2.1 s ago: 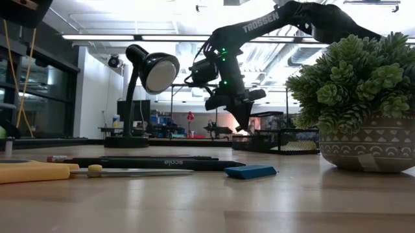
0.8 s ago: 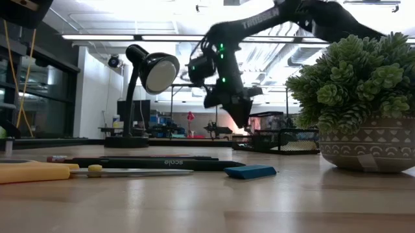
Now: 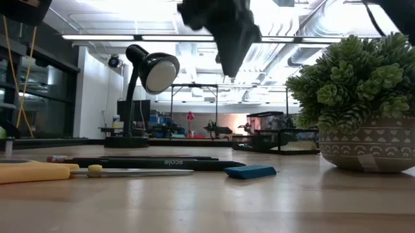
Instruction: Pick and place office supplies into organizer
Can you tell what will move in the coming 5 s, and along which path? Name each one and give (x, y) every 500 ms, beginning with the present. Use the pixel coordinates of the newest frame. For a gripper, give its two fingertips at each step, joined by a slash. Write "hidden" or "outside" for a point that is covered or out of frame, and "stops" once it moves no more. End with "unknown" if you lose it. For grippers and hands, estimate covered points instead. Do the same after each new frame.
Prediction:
robot's right gripper: (232, 77)/(235, 78) (182, 19)/(187, 29) (215, 39)/(215, 44) outside outside outside outside outside outside stops

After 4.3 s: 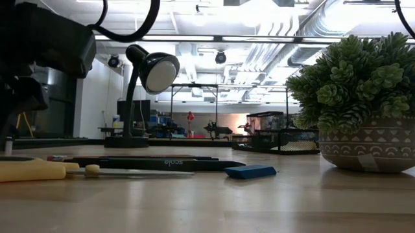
yellow-handled scissors: (66, 170) (70, 172) (74, 174) (77, 175) (77, 176) (78, 176) (71, 166) (78, 107) (115, 65) (166, 52) (208, 40)
robot's left gripper: outside outside (5, 130)/outside (17, 100)/(13, 99) (19, 143)/(2, 144) (6, 175)/outside (5, 176)/(0, 177) (50, 108)/(50, 108) (139, 67)/(139, 67) (186, 50)/(186, 50) (202, 51)/(202, 51)

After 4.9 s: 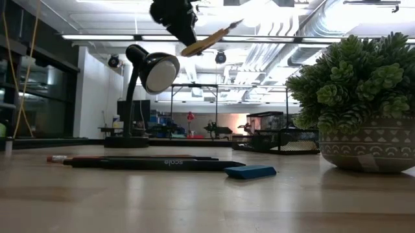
yellow-handled scissors: (207, 41) (211, 35) (214, 28) (217, 21) (227, 10) (235, 2) (234, 4) (239, 2) (240, 5) (238, 15) (236, 26)
robot's left gripper: (198, 53)/(198, 53) (204, 20)/(204, 20) outside (207, 4)/(207, 4) outside outside outside outside outside outside outside
robot's right gripper: outside outside outside outside outside (240, 1)/(242, 5) outside/(243, 6) outside/(235, 9) (232, 13)/(232, 14) (238, 23)/(239, 24) (231, 29)/(232, 30)

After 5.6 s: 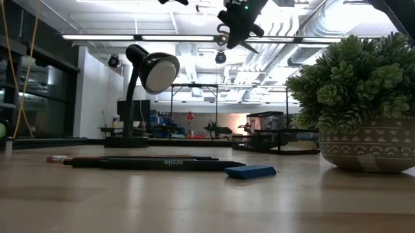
yellow-handled scissors: (233, 39) (243, 48) (256, 66) (264, 82) (269, 92) (273, 102) (276, 111) stops
robot's left gripper: (184, 0)/(184, 4) (178, 8)/(178, 12) (195, 2)/(195, 3) (196, 1)/(196, 1) outside (197, 1)/(196, 1) (184, 11)/(183, 11) (160, 29)/(155, 29) (101, 29)/(89, 27) (66, 14)/(48, 12) outside
robot's right gripper: (226, 48)/(227, 48) (230, 57)/(231, 57) (246, 69)/(247, 69) (255, 87)/(256, 88) (251, 88)/(254, 89) (241, 71)/(244, 72) (230, 38)/(232, 40) (229, 23)/(230, 29) (220, 10)/(221, 18) (216, 8)/(219, 16) outside

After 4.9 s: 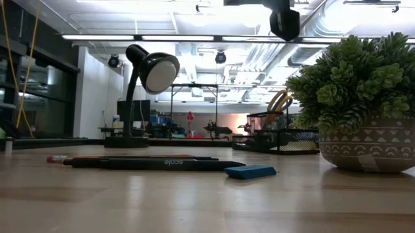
robot's left gripper: outside outside outside outside (80, 3)/outside (82, 4)/outside stops
robot's right gripper: outside/(223, 0) outside (280, 63)/(263, 69) (261, 117)/(238, 117) (262, 150)/(233, 149) (255, 155)/(225, 155) (254, 162)/(224, 160) (271, 175)/(239, 172) (269, 176)/(242, 173) (261, 177)/(237, 173) (257, 176)/(240, 174)

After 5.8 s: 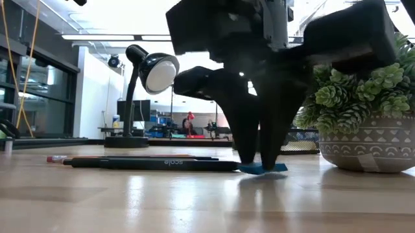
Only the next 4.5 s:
blue eraser: (261, 168) (240, 136) (222, 114) (225, 112) (238, 117) (245, 121) (246, 121) (246, 121) hidden hidden
robot's left gripper: (84, 4)/(73, 0) (83, 6)/(72, 2) (54, 2)/outside outside outside outside outside outside outside outside
robot's right gripper: (266, 170)/(250, 168) (247, 135)/(232, 135) (224, 109)/(215, 110) (223, 115)/(220, 114) (239, 119)/(240, 118) (243, 122)/(247, 120) (243, 122)/(247, 120) (244, 122)/(249, 120) (242, 122)/(248, 119) (241, 117)/(245, 113)

